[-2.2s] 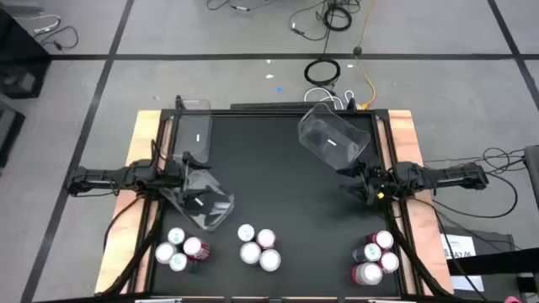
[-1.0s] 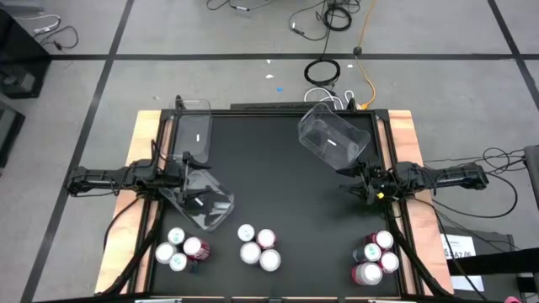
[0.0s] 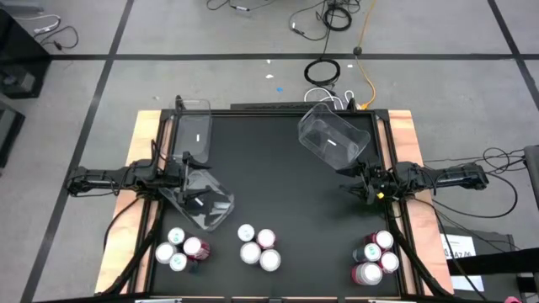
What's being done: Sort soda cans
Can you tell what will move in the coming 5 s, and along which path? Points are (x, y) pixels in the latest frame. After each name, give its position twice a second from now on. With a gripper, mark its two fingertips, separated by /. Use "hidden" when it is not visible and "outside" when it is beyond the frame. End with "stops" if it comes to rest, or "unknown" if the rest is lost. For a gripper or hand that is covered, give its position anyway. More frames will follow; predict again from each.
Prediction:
clear plastic bin: (334, 136) (334, 136) (334, 136) (334, 136) (334, 136) (335, 135) (336, 134) (336, 134) (336, 134) (329, 136) (321, 161)
robot's right gripper: (339, 186)/(336, 173) (339, 185)/(336, 171) (341, 177)/(339, 162) (327, 155)/(337, 143) (336, 146)/(348, 140) (344, 136)/(354, 130) (348, 132)/(353, 128) (351, 124)/(355, 120) (350, 129)/(353, 126) (350, 134)/(350, 134) (342, 170)/(342, 170)

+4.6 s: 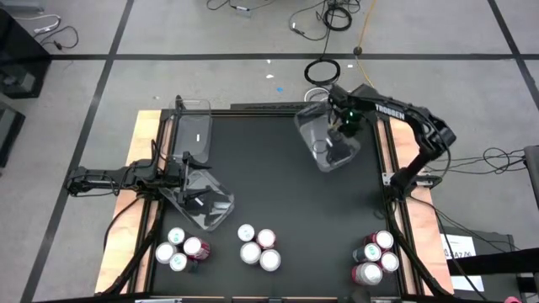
clear plastic bin: (328, 136) (319, 167) (319, 177) (319, 182) stops
robot's right gripper: (349, 139)/(349, 139) (340, 176)/(340, 176) (339, 192)/(339, 192) (342, 194)/(342, 194) (341, 195)/(341, 195) (341, 195)/(341, 195) (340, 195)/(345, 194) (339, 180)/(345, 178) (338, 169)/(343, 164) (327, 177)/(331, 171) (320, 178)/(324, 174)

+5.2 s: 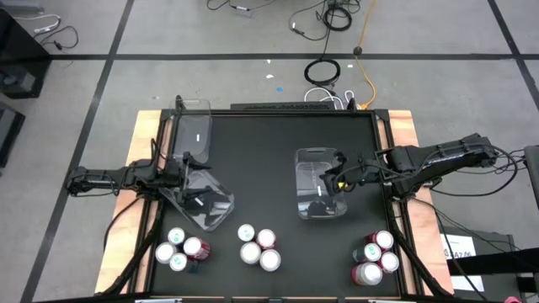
clear plastic bin: (191, 132) (191, 132) (191, 132) (191, 132) (191, 132) (191, 132) (191, 132) (191, 132) (191, 131) (196, 129) (217, 122)
robot's left gripper: (212, 169)/(209, 190) (212, 170)/(208, 185) (204, 152)/(203, 166) (208, 147)/(214, 165) (206, 138)/(220, 149) (205, 132)/(221, 138) (203, 135)/(219, 139) (208, 136)/(216, 137) (210, 135)/(210, 135) (214, 124)/(214, 124) (231, 120)/(232, 120)

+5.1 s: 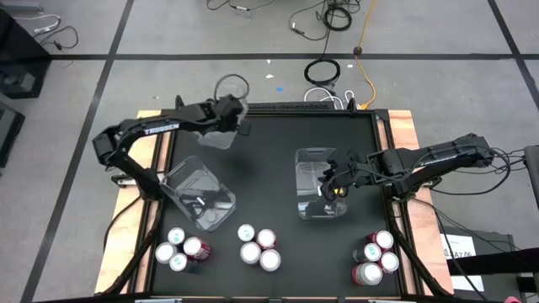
clear plastic bin: (221, 120) (239, 130) (252, 152) (265, 165) (267, 167) stops
robot's left gripper: (235, 122)/(235, 122) (252, 134)/(252, 134) (270, 158)/(270, 158) (283, 174)/(283, 174) (285, 177)/(288, 177) (287, 178)/(290, 179) (287, 181)/(294, 183) (268, 162)/(275, 167) (217, 157)/(225, 162) (200, 177)/(207, 182) (199, 181)/(205, 186)
robot's right gripper: (318, 179)/(323, 174) (322, 181)/(326, 176) (330, 183)/(335, 177) (332, 185)/(336, 180) (332, 185)/(336, 180) (332, 185)/(336, 180) (332, 186)/(336, 180) (331, 185)/(336, 180) (325, 182)/(330, 177) (323, 180)/(328, 175) (320, 179)/(326, 175)

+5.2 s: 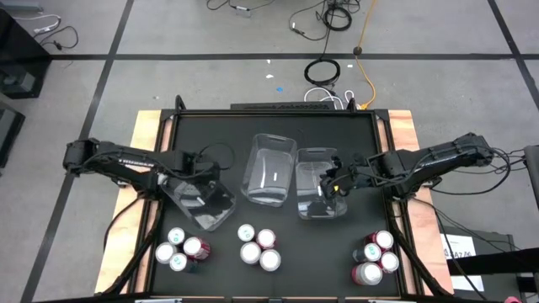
clear plastic bin: (198, 194) (207, 186) (215, 178) (220, 173) (221, 173) (221, 173) (222, 172) (226, 172) (228, 175) (228, 179) (227, 179)
robot's left gripper: (202, 175)/(206, 180) (215, 156)/(215, 157) (228, 152)/(228, 152) (243, 151)/(243, 151) (240, 153)/(240, 153) (228, 159)/(228, 159) (227, 162)/(227, 162) (242, 171)/(242, 171) (251, 174)/(251, 174) (251, 177)/(251, 177) (245, 171)/(245, 171)
robot's right gripper: (320, 176)/(325, 173) (318, 175)/(323, 172) (317, 171)/(322, 169) (312, 183)/(315, 181) (310, 184)/(310, 184) (312, 184)/(312, 184) (314, 190)/(314, 190) (303, 187)/(303, 187) (297, 180)/(297, 180) (297, 180)/(297, 180) (302, 177)/(302, 177)

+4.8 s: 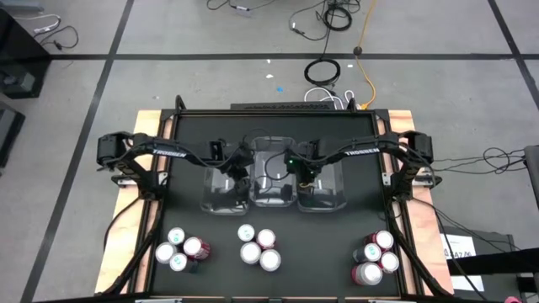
robot's left gripper: (248, 175)/(248, 175) (232, 166)/(233, 167) (220, 166)/(220, 167) (219, 178)/(219, 178) (219, 185)/(219, 186) (219, 191)/(219, 192) (223, 203)/(223, 203) (201, 194)/(201, 194) (200, 188)/(200, 188) (208, 180)/(208, 180) (206, 184)/(206, 184)
robot's right gripper: (302, 179)/(302, 179) (312, 174)/(312, 174) (326, 168)/(326, 168) (327, 182)/(327, 182) (326, 199)/(326, 199) (327, 203)/(327, 203) (328, 203)/(328, 203) (330, 198)/(330, 198) (335, 197)/(335, 197) stops

